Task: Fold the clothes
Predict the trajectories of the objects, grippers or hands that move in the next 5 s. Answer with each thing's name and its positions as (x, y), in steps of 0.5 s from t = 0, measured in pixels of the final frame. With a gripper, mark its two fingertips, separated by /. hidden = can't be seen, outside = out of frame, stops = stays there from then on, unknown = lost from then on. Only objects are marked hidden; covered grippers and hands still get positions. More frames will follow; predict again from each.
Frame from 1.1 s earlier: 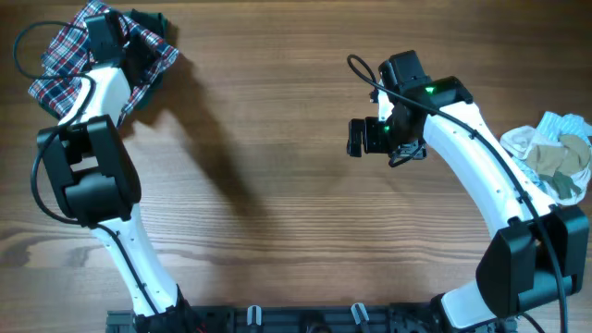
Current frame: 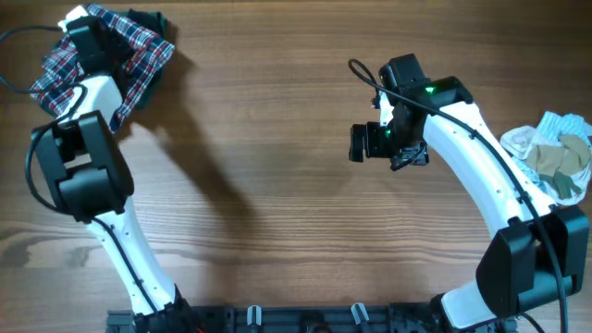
robot's left gripper: (103, 44)/(116, 35) outside (156, 40)/(188, 28) (169, 50)/(221, 39) (169, 54)/(221, 42) (168, 54)/(220, 42) (168, 54)/(220, 42) (168, 54)/(220, 42) (168, 54)/(220, 42) (168, 54)/(220, 42) (169, 60)/(221, 48)
robot's right gripper: (352, 156)/(396, 159) (405, 118)/(454, 133) (453, 145)/(508, 166) (452, 135)/(508, 156) (442, 140)/(496, 160) (444, 125)/(495, 142) (436, 152)/(481, 157) (433, 163)/(482, 164) (426, 168)/(476, 167) stops

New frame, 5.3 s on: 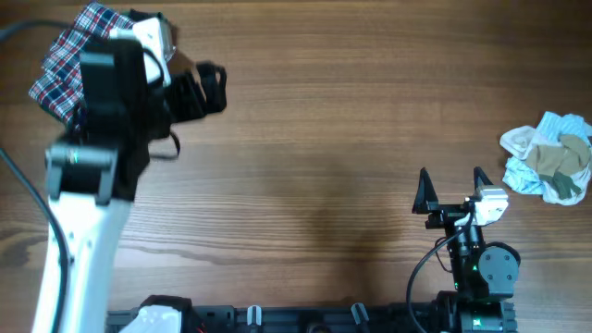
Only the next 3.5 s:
robot's left gripper: (171, 83)/(222, 73) (179, 160)/(225, 165) (181, 175)/(226, 184) (173, 173)/(219, 180) (165, 175)/(211, 178) stops

